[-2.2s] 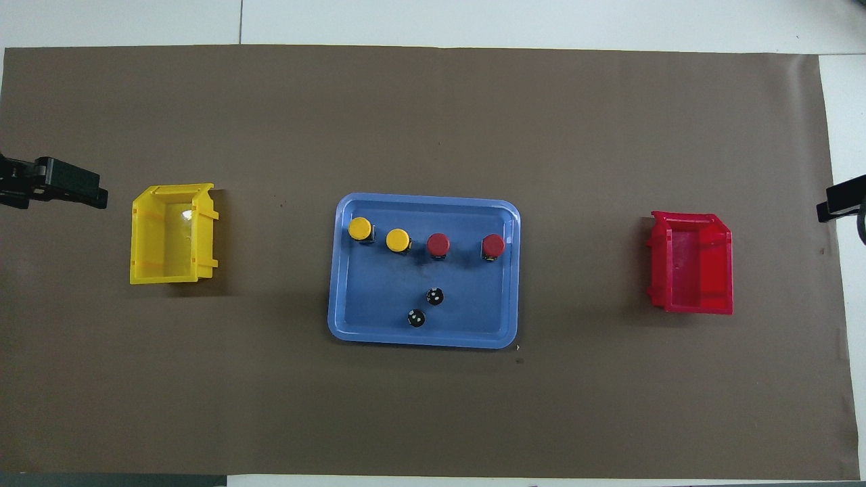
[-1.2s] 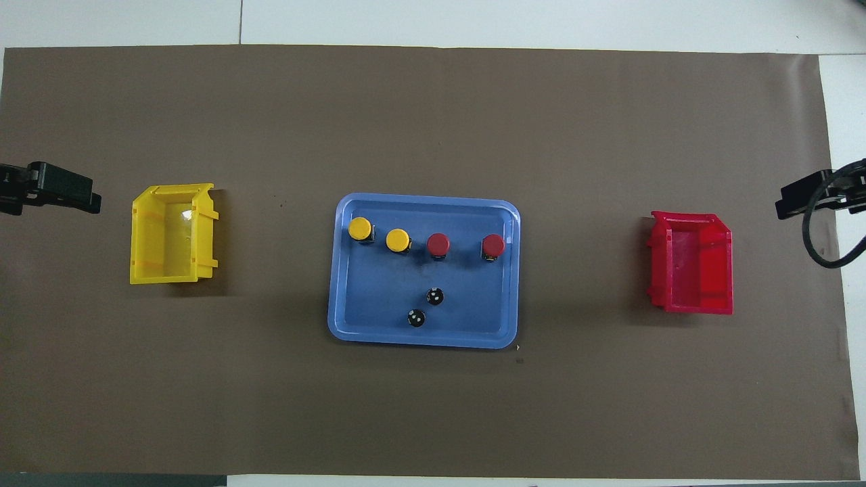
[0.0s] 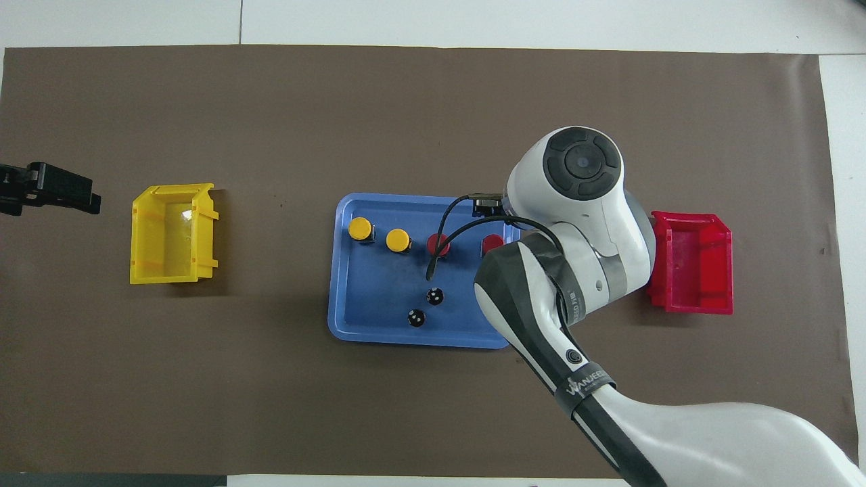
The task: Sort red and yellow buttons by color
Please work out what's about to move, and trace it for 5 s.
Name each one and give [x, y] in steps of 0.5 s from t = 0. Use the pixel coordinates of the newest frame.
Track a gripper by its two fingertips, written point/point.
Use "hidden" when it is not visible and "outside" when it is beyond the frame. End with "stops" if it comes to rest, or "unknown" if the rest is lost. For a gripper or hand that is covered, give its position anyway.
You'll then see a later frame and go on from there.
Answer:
red button: [492, 246] [492, 246] hidden hidden hidden hidden [689, 248] [698, 269] [701, 276] [694, 285] [693, 287]
robot's left gripper: [90, 204]/[15, 206] [90, 204]/[15, 206] [91, 204]/[16, 207] [90, 205]/[16, 207] [90, 205]/[16, 208] [120, 186]/[49, 191] [311, 205]/[253, 215] [353, 216]/[313, 223] [373, 218]/[334, 225] [376, 220]/[342, 227] [373, 219]/[351, 224]
robot's right gripper: [530, 215]/[488, 213] [521, 228]/[482, 226] [514, 237]/[477, 237] [507, 245]/[479, 244] [508, 233]/[485, 232] [678, 212]/[652, 213] [716, 258]/[692, 260] [717, 264]/[694, 266] [717, 273]/[695, 275] [705, 282]/[684, 284] [711, 280]/[680, 283]

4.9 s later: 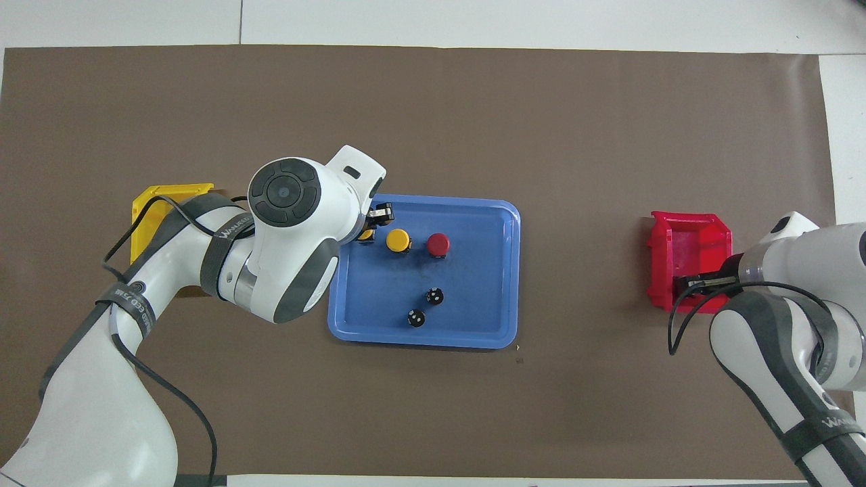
red button: [438, 246] [438, 246] [438, 246] hidden [438, 246] hidden hidden [632, 204] [664, 215] [702, 232] [700, 242]
yellow button: [361, 230] [349, 226] [205, 199] [142, 205] [156, 231] [171, 241] stops
robot's left gripper: [370, 221]/[349, 225] [362, 215]/[340, 221] [213, 187]/[188, 192] [143, 193]/[117, 197] [159, 222]/[136, 226] [174, 230]/[153, 234] [177, 235]/[155, 238] [180, 235]/[152, 238] [156, 217]/[117, 221] [84, 204]/[7, 209] [190, 185]/[121, 192]
robot's right gripper: [708, 283]/[679, 286] [725, 247]/[691, 251] [566, 203]/[525, 201] [455, 215]/[414, 211] [458, 226]/[422, 222] [455, 239]/[421, 236] [450, 240]/[428, 238] [555, 198]/[530, 197] [725, 208]/[700, 209] [722, 220]/[698, 224] [719, 233]/[696, 236]

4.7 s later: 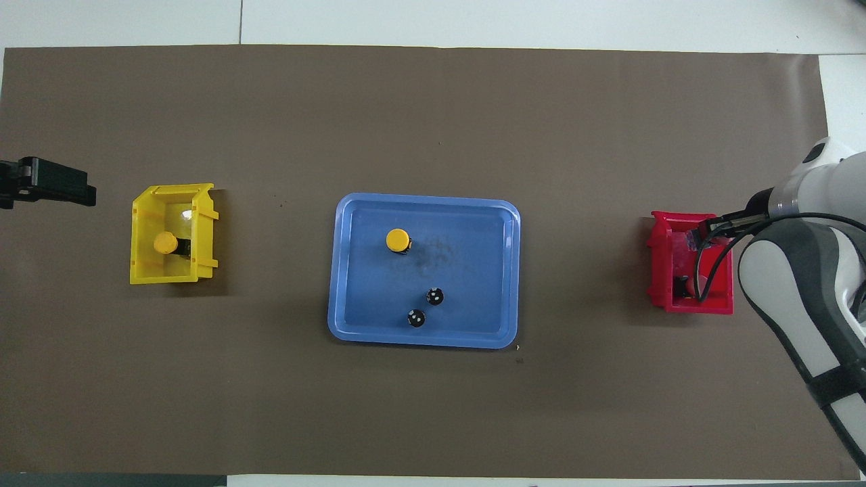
red button: [705, 238] [695, 245] stops
yellow button: [398, 241] [398, 241] [398, 241] hidden hidden [325, 216] [196, 185] [156, 187] [164, 195] [168, 200] [173, 204]
robot's left gripper: [89, 194]/[11, 197] [300, 203]/[238, 210] [403, 226]/[352, 235] [415, 228]/[370, 238] [405, 226]/[384, 231] [344, 202]/[321, 207] [177, 164]/[151, 166] [160, 170]/[136, 171] [162, 177]/[139, 182] [164, 183]/[143, 190] [174, 188]/[153, 195]
robot's right gripper: [724, 228]/[701, 231] [715, 236]/[693, 239] [704, 244]/[683, 247] [704, 243]/[682, 246] [708, 242]/[679, 246] [713, 236]/[683, 240] [746, 218]/[713, 224] [833, 199]/[766, 209] [862, 204]/[791, 208] outside/[806, 210] outside/[797, 211]

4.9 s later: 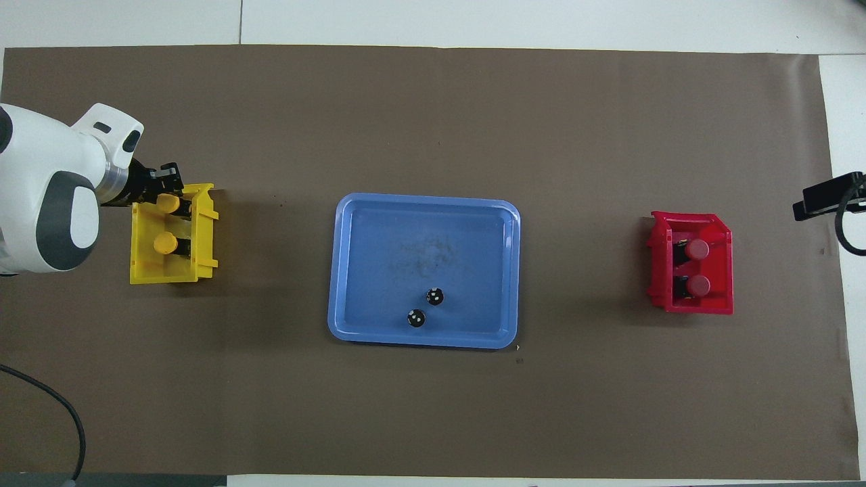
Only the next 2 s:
robot's left gripper: [174, 188]/[153, 195] [174, 188]/[152, 195] [170, 175]/[129, 188] [131, 167]/[68, 177] [85, 174]/[12, 179]

